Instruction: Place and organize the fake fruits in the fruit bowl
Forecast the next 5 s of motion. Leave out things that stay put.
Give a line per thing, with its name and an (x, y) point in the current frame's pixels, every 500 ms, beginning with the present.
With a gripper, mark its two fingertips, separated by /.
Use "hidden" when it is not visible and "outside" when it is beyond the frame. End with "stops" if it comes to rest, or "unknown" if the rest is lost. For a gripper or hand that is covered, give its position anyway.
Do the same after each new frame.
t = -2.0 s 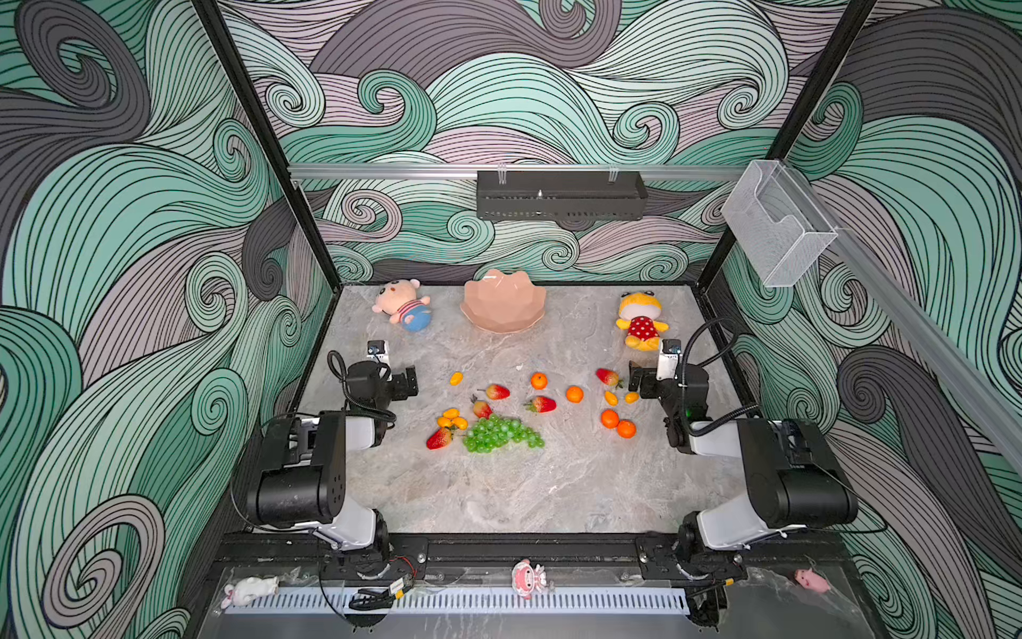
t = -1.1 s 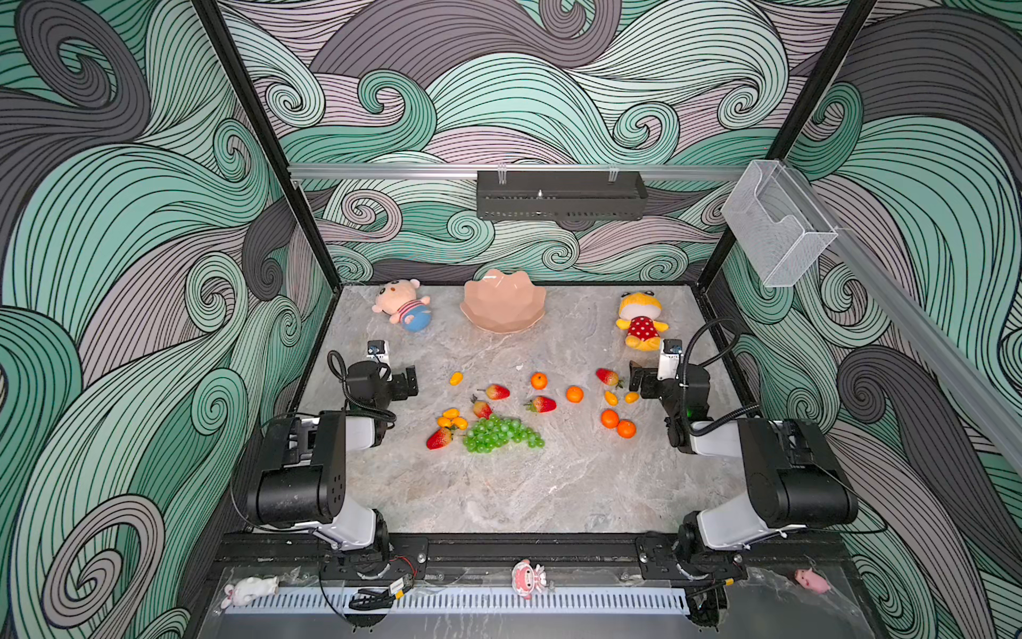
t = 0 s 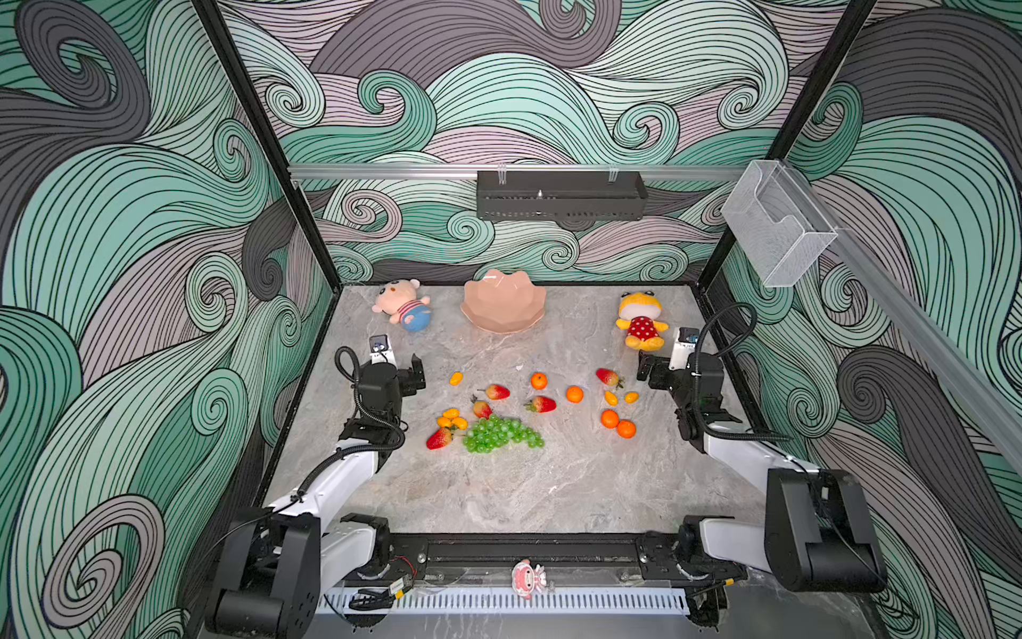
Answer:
pink scalloped fruit bowl: (505, 300) (505, 300) (505, 300) (505, 300) (505, 300) (505, 300) (504, 300) (502, 300) (512, 303) (527, 315) (545, 333)
robot's left gripper: (372, 362)/(413, 356) (383, 339)/(423, 324) (414, 336)/(452, 325) (430, 324)/(464, 314) (420, 325)/(451, 311) (432, 325)/(460, 312) (457, 330)/(487, 328) (437, 322)/(469, 319) (437, 324)/(473, 324) (444, 346)/(483, 349) (478, 377)/(518, 391)
robot's right gripper: (640, 352)/(679, 356) (645, 347)/(679, 363) (629, 357)/(658, 377) (580, 352)/(609, 368) (540, 336)/(563, 348) (524, 319)/(541, 329) (531, 315)/(543, 323) (533, 317)/(537, 319) (542, 319)/(542, 319) (574, 320)/(574, 320) (584, 348)/(584, 348)

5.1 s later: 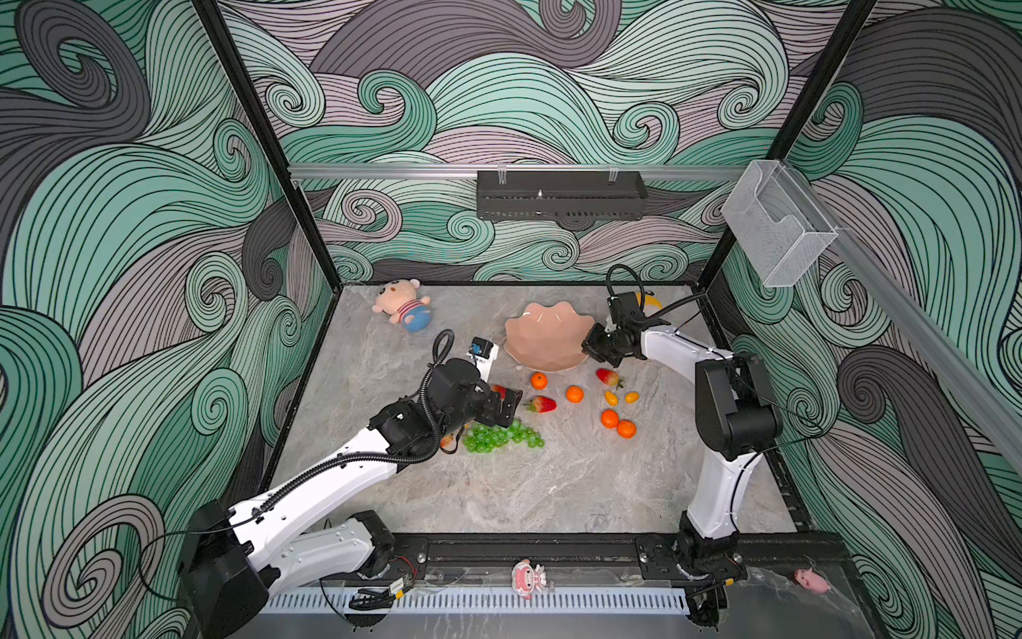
small orange tangerine: (538, 380) (540, 388) (541, 399) (541, 404) (541, 404) (541, 404) hidden hidden hidden hidden hidden
robot's left gripper: (482, 379)/(521, 393) (490, 382)/(529, 396) (496, 386)/(535, 401) (497, 365)/(537, 375) (500, 373)/(539, 381) (469, 401)/(508, 404) (429, 410)/(463, 396) (411, 413)/(435, 389) (405, 416)/(420, 387) (398, 417)/(410, 386) (397, 416)/(408, 385)
robot's right gripper: (584, 350)/(584, 351) (584, 362)/(584, 362) (591, 378)/(592, 378) (584, 363)/(587, 366) (588, 361)/(603, 371) (552, 388)/(575, 387) (513, 403)/(535, 390) (489, 413)/(506, 395) (474, 424)/(483, 411) (457, 435)/(462, 427) (456, 438)/(460, 431)

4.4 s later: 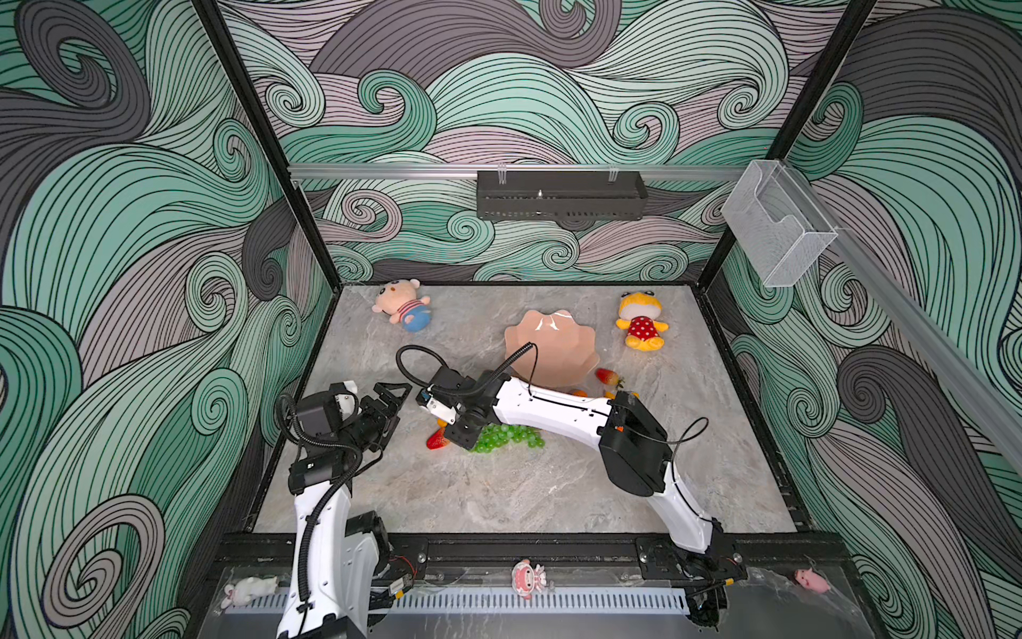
green grape bunch: (503, 433) (503, 434) (503, 434) (503, 433) (500, 433) (511, 433) (533, 427) (549, 412) (555, 383) (559, 355) (545, 345)
robot's left gripper: (398, 417)/(410, 386) (397, 416)/(408, 385) (398, 416)/(408, 385) (398, 416)/(409, 385) (400, 410)/(414, 382) (422, 401)/(445, 384) (456, 404)/(486, 396) (479, 397)/(510, 394) (480, 386)/(511, 382) (492, 345)/(526, 343) (491, 325)/(526, 322)
robot's right gripper: (458, 435)/(462, 426) (456, 437)/(460, 431) (457, 439)/(461, 432) (460, 433)/(460, 433) (467, 417)/(467, 417) (497, 416)/(497, 416) (532, 407)/(532, 407) (549, 379)/(550, 379) (562, 341)/(562, 341) (565, 318)/(565, 318) (549, 310)/(550, 310)

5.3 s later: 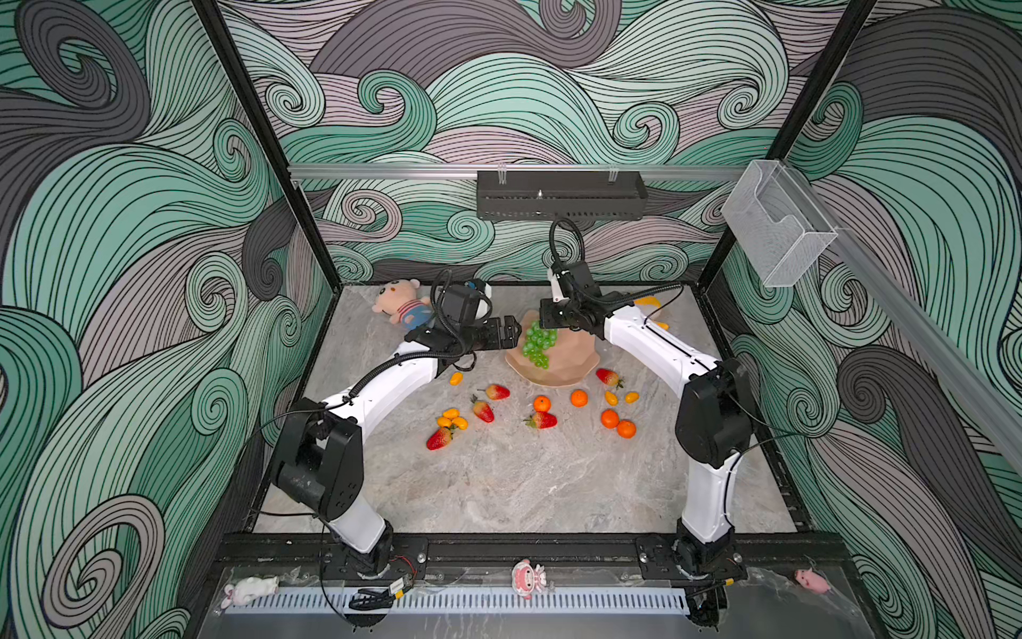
green grape bunch: (538, 343) (551, 346) (558, 348) stops
robot's left gripper: (486, 332)/(521, 329) (498, 340)/(532, 339) (514, 350)/(550, 354) (519, 357)/(555, 366) (559, 380)/(594, 399) (566, 387)/(599, 408) (563, 386)/(596, 404) (565, 390)/(596, 405) stops
robot's right gripper: (545, 313)/(545, 313) (568, 318)/(568, 318) (579, 322)/(582, 323) (586, 329)/(598, 330) (612, 361)/(623, 363) (621, 367)/(631, 371) (612, 373)/(623, 377) (611, 373)/(621, 377) (609, 373)/(625, 380) (606, 382)/(619, 387) (606, 386)/(615, 390)

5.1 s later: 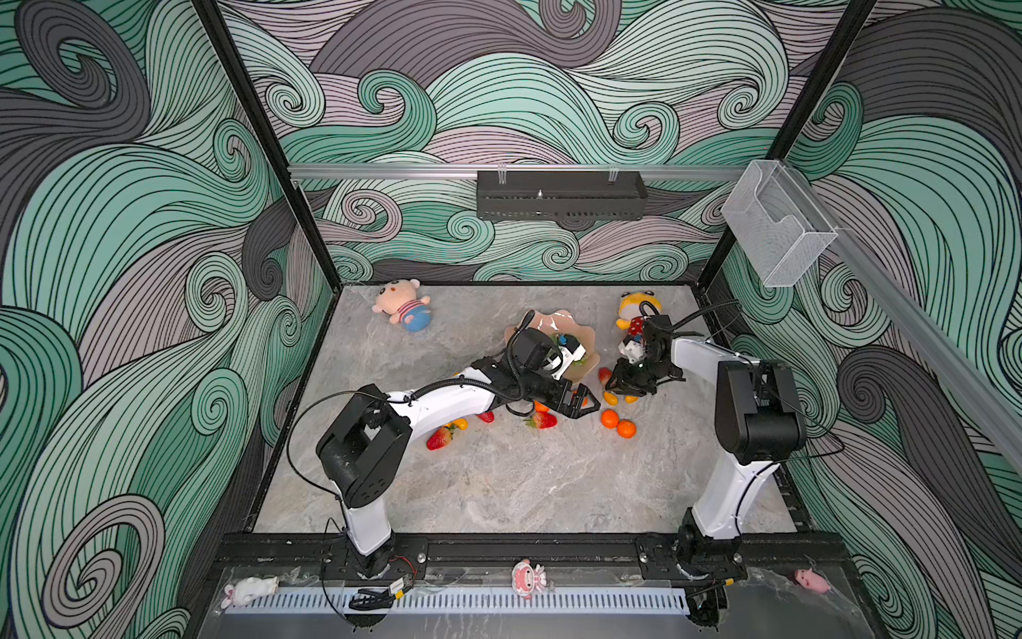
red strawberry: (608, 377) (608, 377) (611, 378) (615, 380) (623, 371) hidden hidden hidden (546, 332) hidden hidden
robot's left gripper: (570, 393)/(598, 406) (569, 392)/(596, 404) (569, 389)/(598, 400) (562, 393)/(594, 403) (552, 377)/(587, 388) (544, 371)/(579, 379) (523, 358)/(556, 357) (498, 348)/(529, 338) (488, 346)/(516, 335) (478, 330)/(501, 316) (477, 337)/(501, 322)
robot's right gripper: (606, 389)/(615, 392) (608, 392)/(611, 393) (610, 391)/(610, 391) (615, 387)/(615, 387) (619, 373)/(619, 373) (613, 368)/(613, 368) (595, 357)/(596, 357) (566, 347)/(566, 347) (537, 330)/(537, 330) (537, 334)/(537, 334) (533, 344)/(537, 342)

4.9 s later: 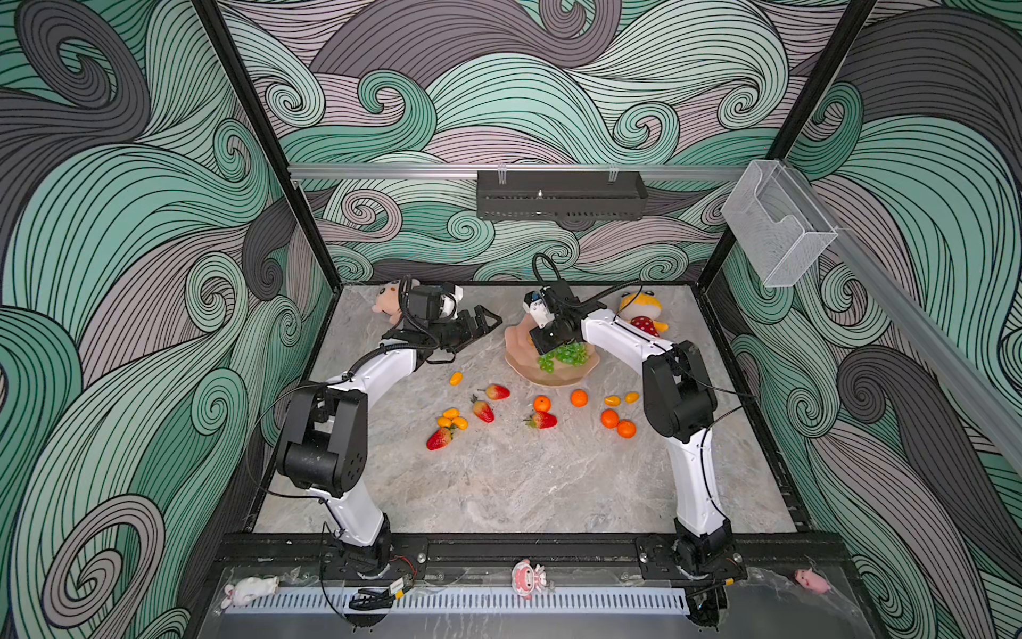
red strawberry: (541, 420) (541, 420) (541, 420) (541, 420) (541, 420) (541, 420) (542, 420) (545, 421) (546, 417) (544, 396) (540, 367)
robot's left gripper: (478, 335)/(501, 320) (474, 344)/(500, 328) (453, 382)/(482, 366) (445, 418)/(474, 401) (431, 421)/(455, 397) (425, 425)/(444, 396) (427, 425)/(445, 396) (430, 425)/(449, 397) (430, 413)/(451, 389) (441, 405)/(467, 387) (450, 364)/(482, 353)
robot's right gripper: (536, 342)/(537, 342) (533, 349)/(543, 345) (540, 383)/(552, 377) (530, 418)/(542, 406) (525, 419)/(532, 405) (523, 429)/(528, 413) (526, 425)/(530, 411) (529, 421)/(530, 415) (530, 415)/(530, 414) (533, 380)/(533, 380) (545, 338)/(546, 338)

